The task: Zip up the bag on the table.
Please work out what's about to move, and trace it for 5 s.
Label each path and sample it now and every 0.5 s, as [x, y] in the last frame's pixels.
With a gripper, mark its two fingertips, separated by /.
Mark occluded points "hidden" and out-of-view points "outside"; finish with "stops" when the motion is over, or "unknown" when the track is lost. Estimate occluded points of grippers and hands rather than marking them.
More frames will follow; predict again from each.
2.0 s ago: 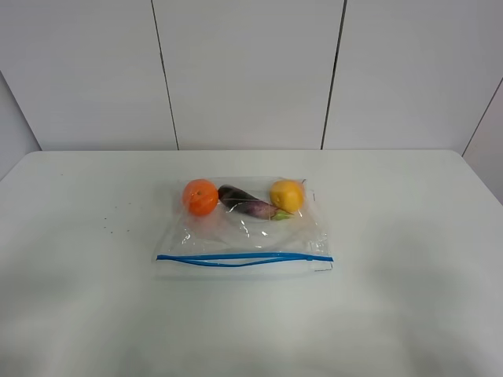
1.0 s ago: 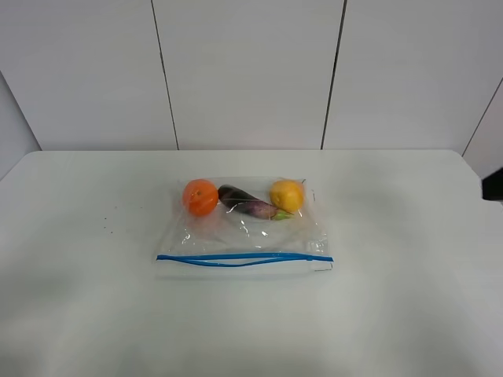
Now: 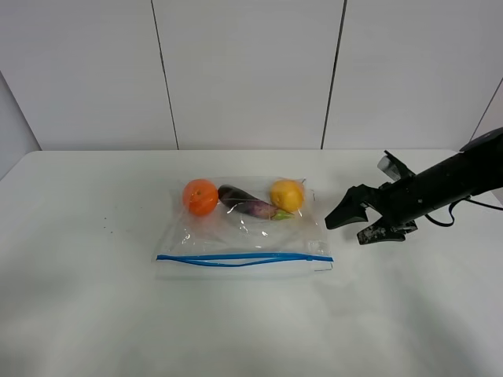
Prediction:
clear zip bag with blue zipper: [244, 223] [244, 223] [244, 223] [244, 223] [244, 223] [244, 223] [244, 223] [243, 222] [241, 220] [240, 218] [238, 213]
right gripper: [327, 227]/[359, 242] [319, 235]/[341, 253] [314, 234]/[333, 254] [312, 230]/[331, 250] [311, 228]/[329, 248] [309, 230]/[327, 250] [308, 232]/[323, 252] [310, 236]/[320, 252] [313, 242]/[317, 250] [313, 242]/[316, 248] [312, 235]/[313, 242]

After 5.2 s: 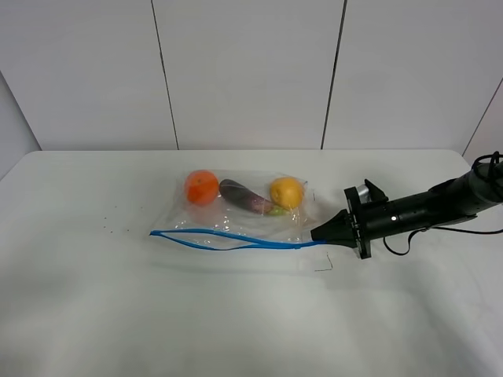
clear zip bag with blue zipper: [237, 211] [237, 201] [236, 194] [234, 192] [235, 189] stops
left gripper: outside outside outside outside outside outside outside [2, 77]/[35, 135] [47, 51]/[78, 113] [140, 30]/[163, 97] [251, 80]/[260, 144]
right gripper: [311, 233]/[313, 240] [312, 217]/[313, 223] [309, 206]/[310, 212] [302, 204]/[304, 210] [302, 197]/[304, 203] stops

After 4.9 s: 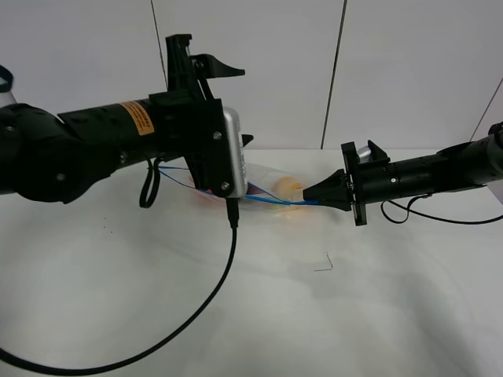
left gripper: [244, 72]/[253, 137] [277, 124]/[281, 181] [292, 165]/[289, 214] [298, 177]/[292, 222] [297, 177]/[292, 219] [295, 177]/[291, 217] [294, 181]/[291, 213] [294, 189]/[292, 206] [287, 193]/[286, 201] [271, 189]/[271, 196] [256, 185]/[256, 191]

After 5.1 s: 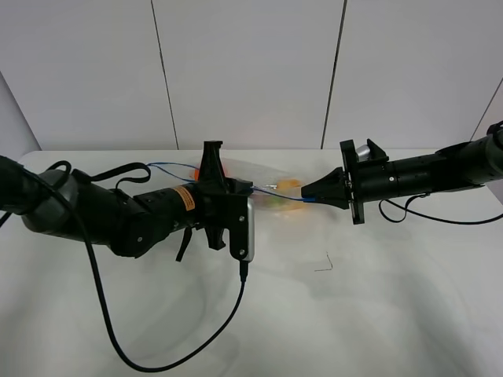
left gripper: [253, 185]/[253, 190] [225, 173]/[225, 179] [187, 162]/[187, 167] [164, 162]/[164, 166] [151, 160]/[154, 173] [136, 161]/[144, 185] [127, 173]/[139, 190] [121, 195]/[145, 204] [101, 235]/[135, 236] [69, 238]/[98, 246] [36, 241]/[61, 256]

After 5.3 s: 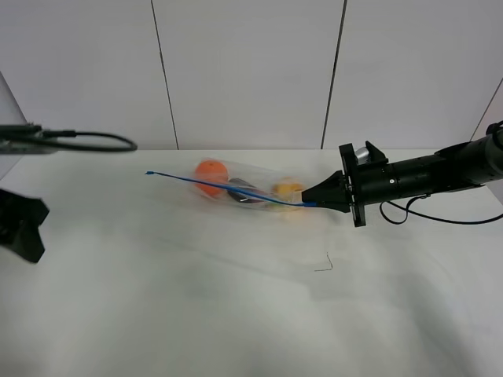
clear zip bag with blue zipper: [239, 185] [239, 187] [239, 188] [239, 188] [239, 188] [238, 189] [238, 189] [236, 208] [237, 225] stops
right gripper: [302, 195]/[303, 201] [302, 197]/[303, 204] [302, 198]/[303, 204] [302, 198]/[303, 204] [302, 199]/[304, 205] [303, 200]/[304, 207] [303, 201]/[304, 207] [310, 182]/[334, 210] [342, 167]/[384, 182] [371, 161]/[424, 165] [414, 223]/[473, 221]

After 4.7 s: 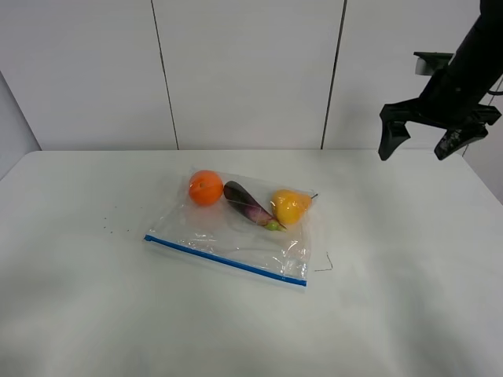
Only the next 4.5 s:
right gripper: [382, 159]/[439, 159] [433, 266]/[485, 267] [477, 327]/[501, 334] [497, 322]/[501, 331] outside outside outside outside outside outside

